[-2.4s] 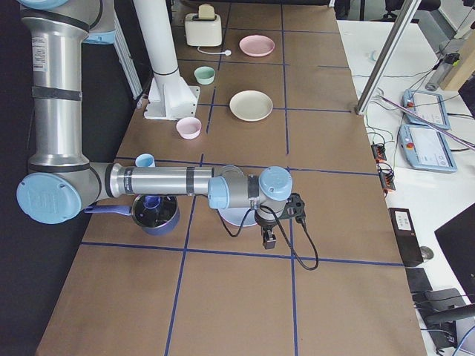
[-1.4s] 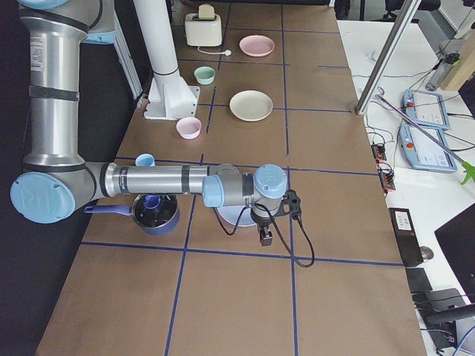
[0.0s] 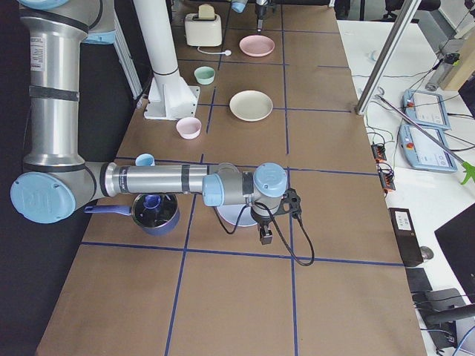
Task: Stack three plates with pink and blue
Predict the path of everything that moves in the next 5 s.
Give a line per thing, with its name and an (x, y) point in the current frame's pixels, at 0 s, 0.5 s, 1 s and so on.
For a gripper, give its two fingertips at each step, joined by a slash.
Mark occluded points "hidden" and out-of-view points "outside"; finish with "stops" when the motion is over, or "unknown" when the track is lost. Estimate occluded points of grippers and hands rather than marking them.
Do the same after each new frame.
pink plate: (257, 45) (262, 49) (267, 53) (262, 64) (250, 86) (245, 100) (249, 103) stops
robot's left gripper: (257, 33)/(258, 38) (257, 39)/(257, 42) (265, 45)/(265, 45) (261, 57)/(261, 57) (244, 86)/(244, 86) (247, 89)/(247, 89) (250, 88)/(250, 89) (252, 83)/(252, 86) (253, 80)/(253, 82) stops
robot's right gripper: (257, 214)/(263, 239) (257, 214)/(263, 239) (257, 210)/(262, 235) (257, 210)/(262, 234) (257, 210)/(262, 234) (257, 209)/(263, 233) (257, 209)/(264, 233) (253, 211)/(261, 234) (250, 220)/(257, 242) (249, 214)/(253, 236) (248, 216)/(251, 232)

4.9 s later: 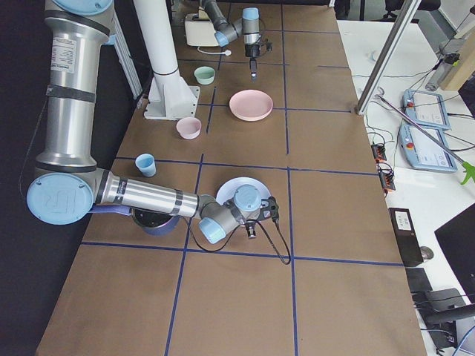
blue plate: (243, 200) (248, 185) (252, 170) (252, 125) (251, 98) (251, 101) stops
robot's left gripper: (253, 79)/(253, 81) (253, 79)/(253, 81) (254, 77)/(254, 79) (256, 75)/(256, 77) (258, 74)/(258, 75) (259, 73)/(259, 74) (263, 64)/(265, 66) (274, 37)/(273, 40) (280, 5)/(276, 11) outside/(270, 1) outside
robot's right gripper: (248, 215)/(251, 234) (251, 219)/(251, 220) (261, 180)/(261, 181) (258, 128)/(258, 129) (250, 111)/(250, 112) (247, 109)/(247, 116) (260, 119)/(259, 136) (267, 171)/(271, 192) (269, 217)/(272, 242) (266, 218)/(269, 245) (265, 215)/(268, 242)

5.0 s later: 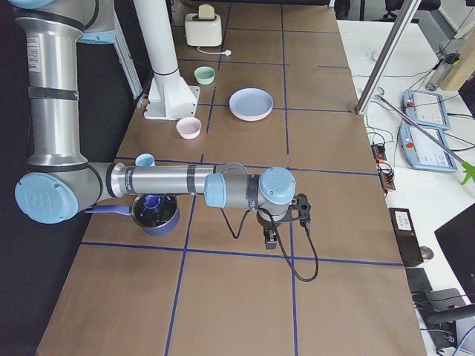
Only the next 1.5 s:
robot's right gripper: (265, 215)/(268, 242) (260, 219)/(263, 245) stops

